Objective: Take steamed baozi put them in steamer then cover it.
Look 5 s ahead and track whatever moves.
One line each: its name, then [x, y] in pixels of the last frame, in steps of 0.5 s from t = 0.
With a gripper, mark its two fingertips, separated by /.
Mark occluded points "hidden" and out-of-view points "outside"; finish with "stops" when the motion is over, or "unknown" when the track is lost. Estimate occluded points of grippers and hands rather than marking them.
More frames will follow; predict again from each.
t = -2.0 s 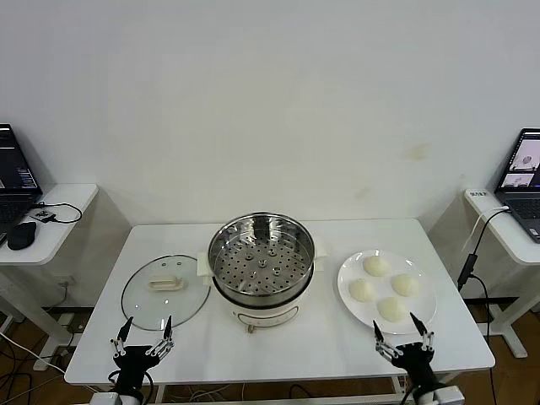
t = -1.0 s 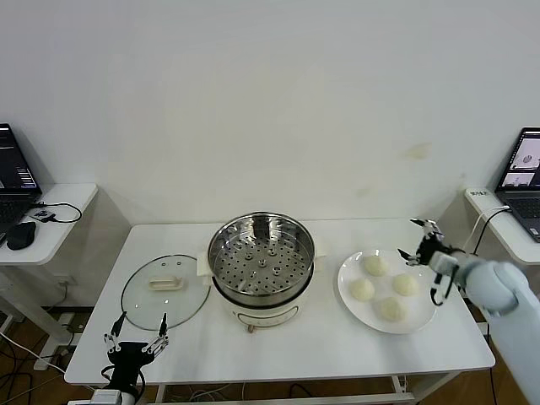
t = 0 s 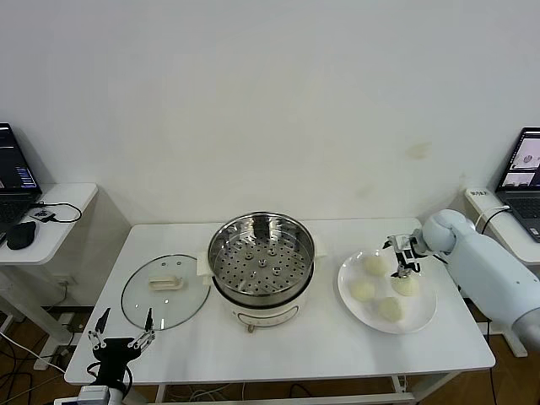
white baozi: [376, 266] [376, 265] [376, 263] [376, 246] [353, 212] [301, 205] [262, 230] [261, 238] stops
robot's left gripper: [109, 309]/[149, 309] [107, 308]/[148, 308] [103, 309]/[144, 309] [109, 309]/[149, 309] [113, 305]/[153, 305] [109, 303]/[149, 303] [107, 302]/[148, 302] [108, 303]/[149, 302] [107, 304]/[148, 303] [107, 301]/[147, 301] [105, 299]/[146, 298]
robot's right gripper: [384, 250]/[390, 277] [374, 252]/[380, 276] [374, 255]/[379, 272] [377, 233]/[381, 251] [340, 189]/[345, 210] [273, 204]/[284, 223] [253, 224]/[270, 238] [253, 232]/[271, 243] [252, 221]/[276, 237] [304, 201]/[320, 229] [371, 233]/[382, 263]

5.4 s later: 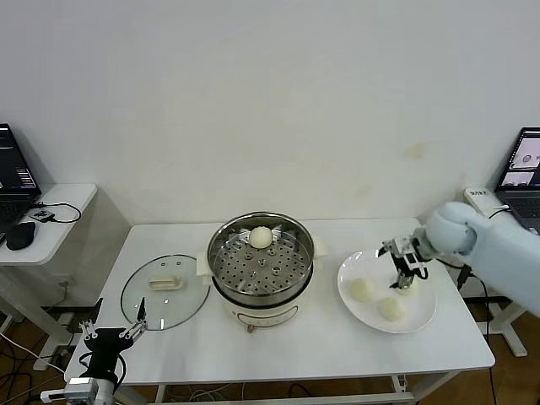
white baozi: [362, 289] [362, 289] [362, 289] [363, 287] [366, 266] [340, 229] [286, 231] [243, 247] [235, 258] stops
robot's left gripper: [102, 299]/[142, 299] [96, 302]/[137, 301] [94, 302]/[136, 300] [92, 302]/[134, 300] [92, 298]/[133, 297] [94, 290]/[135, 290] [88, 291]/[130, 290] [82, 290]/[125, 289] stops
robot's right gripper: [380, 265]/[389, 295] [365, 274]/[373, 302] [360, 276]/[366, 303] [360, 279]/[365, 299] [366, 254]/[370, 274] [334, 212]/[337, 235] [269, 217]/[270, 241] [242, 241]/[242, 264] [238, 245]/[237, 270] [251, 229]/[252, 259] [319, 226]/[327, 258]

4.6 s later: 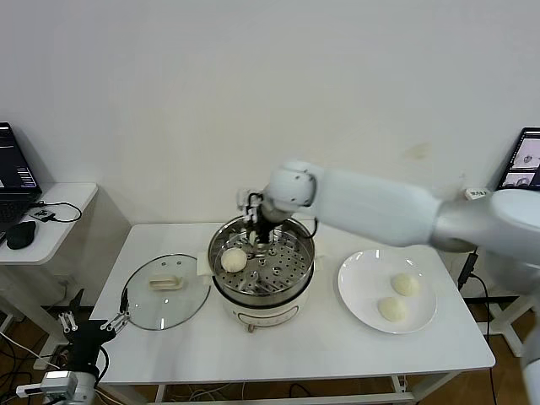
white baozi: [391, 309] [391, 309] [391, 309] [391, 309] [391, 309] [391, 308] [392, 305] [392, 290] [373, 246] [331, 239] [300, 258]
robot's left gripper: [82, 290]/[125, 289] [85, 292]/[127, 291] [82, 295]/[124, 293] [76, 296]/[119, 294] [75, 296]/[118, 293] [74, 297]/[117, 294] [74, 296]/[117, 293] [73, 293]/[117, 291] [76, 290]/[120, 288] [73, 293]/[117, 290] [70, 294]/[114, 291]
robot's right gripper: [260, 224]/[262, 255] [337, 232]/[346, 264] [387, 269]/[399, 300] [400, 290]/[411, 321] [393, 293]/[403, 322] [388, 294]/[396, 321] [391, 300]/[397, 320] [395, 289]/[400, 309] [367, 230]/[372, 252] [300, 219]/[309, 242] [261, 254]/[275, 273]

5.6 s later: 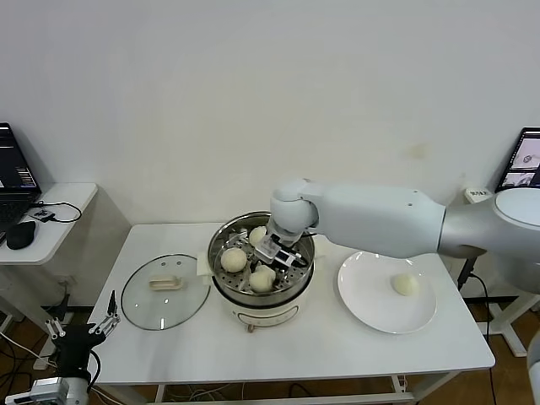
white baozi: [405, 284] [405, 284] [405, 284] [405, 284] [405, 284] [405, 284] [405, 284] [406, 279] [396, 255] [355, 224] [302, 229]
robot's left gripper: [68, 296]/[112, 291] [67, 293]/[112, 290] [66, 291]/[110, 288] [73, 288]/[117, 286] [72, 290]/[116, 288] [71, 290]/[115, 288] [71, 289]/[115, 287] stops
robot's right gripper: [255, 274]/[274, 288] [253, 260]/[281, 279] [297, 226]/[316, 254] [372, 240]/[382, 270] [406, 260]/[413, 289] [410, 270]/[416, 298] [407, 271]/[411, 296] [407, 274]/[410, 293] [405, 250]/[408, 268] [352, 205]/[355, 226] [304, 223]/[304, 245]

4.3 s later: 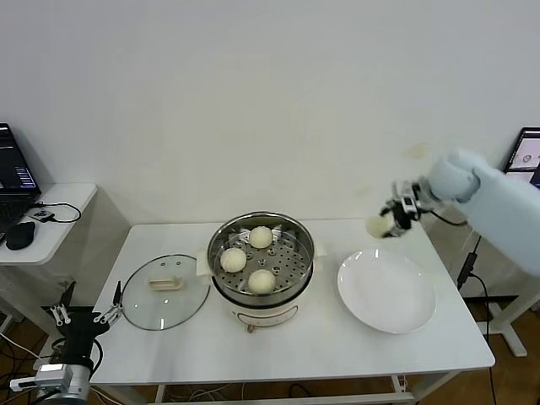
white baozi: [379, 226] [318, 220] [286, 240] [282, 250] stops
robot's left gripper: [74, 283]/[118, 282] [75, 285]/[119, 283] [71, 286]/[116, 285] [71, 286]/[115, 284] [72, 284]/[116, 282] [72, 287]/[115, 285] [74, 290]/[117, 291] [110, 271]/[133, 289] [142, 268]/[151, 288] [153, 264]/[158, 284] [155, 251]/[160, 271]
robot's right gripper: [378, 216]/[381, 236] [320, 213]/[321, 234] [289, 234]/[288, 254] [287, 241]/[285, 262] [291, 225]/[287, 254] [295, 209]/[280, 238] [338, 210]/[309, 228] [424, 250]/[387, 254] [470, 279]/[428, 278] [479, 293]/[436, 290] [476, 300]/[434, 298]

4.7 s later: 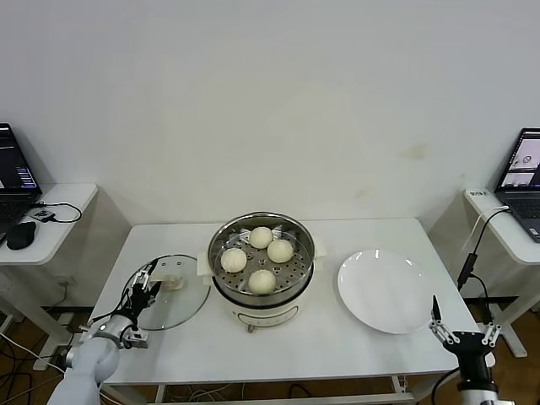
glass lid with cream handle: [165, 292] [163, 289] [161, 286] [149, 280] [124, 266] [158, 251] [206, 251] [230, 248] [249, 248] [261, 251] [262, 252]
robot's left gripper: [156, 259]/[160, 280] [156, 249]/[161, 268] [158, 257]/[161, 264] [143, 256]/[144, 257] [114, 239]/[115, 241] [141, 220]/[143, 222] [192, 220]/[193, 222] [219, 217]/[220, 219] [241, 217]/[241, 219] [252, 219]/[252, 221] [256, 221]/[256, 223]
robot's right gripper: [478, 298]/[436, 295] [474, 302]/[432, 300] [472, 303]/[430, 301] [472, 303]/[430, 302] [462, 301]/[421, 301] [457, 299]/[416, 300] [441, 298]/[401, 301] [426, 302]/[388, 306] [420, 306]/[383, 311] [417, 308]/[380, 313] [415, 309]/[379, 314]

